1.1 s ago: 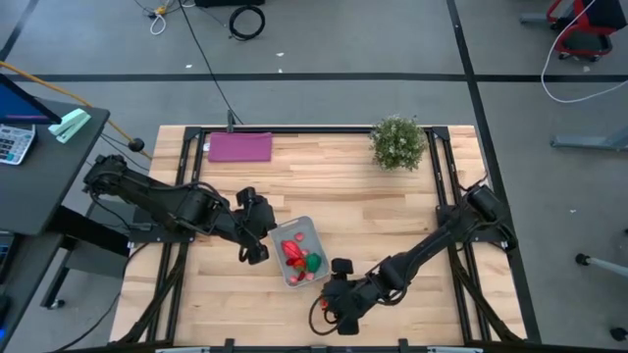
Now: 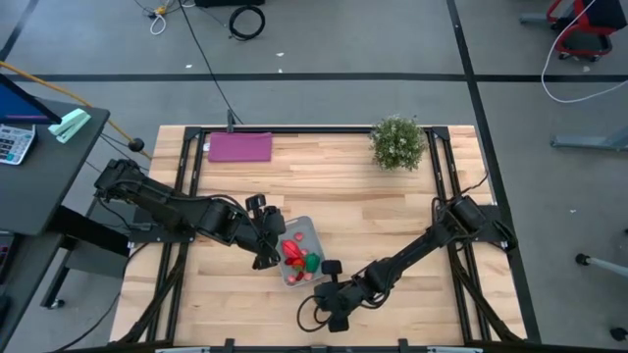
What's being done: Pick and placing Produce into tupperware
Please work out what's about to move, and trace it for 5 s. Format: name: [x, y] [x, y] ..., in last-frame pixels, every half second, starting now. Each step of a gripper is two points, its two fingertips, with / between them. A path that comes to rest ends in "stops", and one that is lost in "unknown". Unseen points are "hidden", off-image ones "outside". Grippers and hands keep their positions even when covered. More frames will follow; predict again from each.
robot's left gripper: [281, 230]/[281, 231] [280, 230]/[281, 231] [280, 230]/[281, 231] [277, 229]/[277, 230] [241, 209]/[241, 211] [234, 236]/[234, 237] [260, 235]/[260, 237] [237, 202]/[237, 204] [245, 212]/[245, 214] stops
robot's right gripper: [314, 300]/[314, 300] [307, 271]/[307, 271] [301, 262]/[300, 260] [315, 254]/[314, 245] [384, 244]/[382, 235] [393, 265]/[392, 257] [408, 251]/[404, 242] [398, 232]/[396, 224] [391, 235]/[389, 228] [386, 230]/[385, 224] [385, 227]/[385, 220]

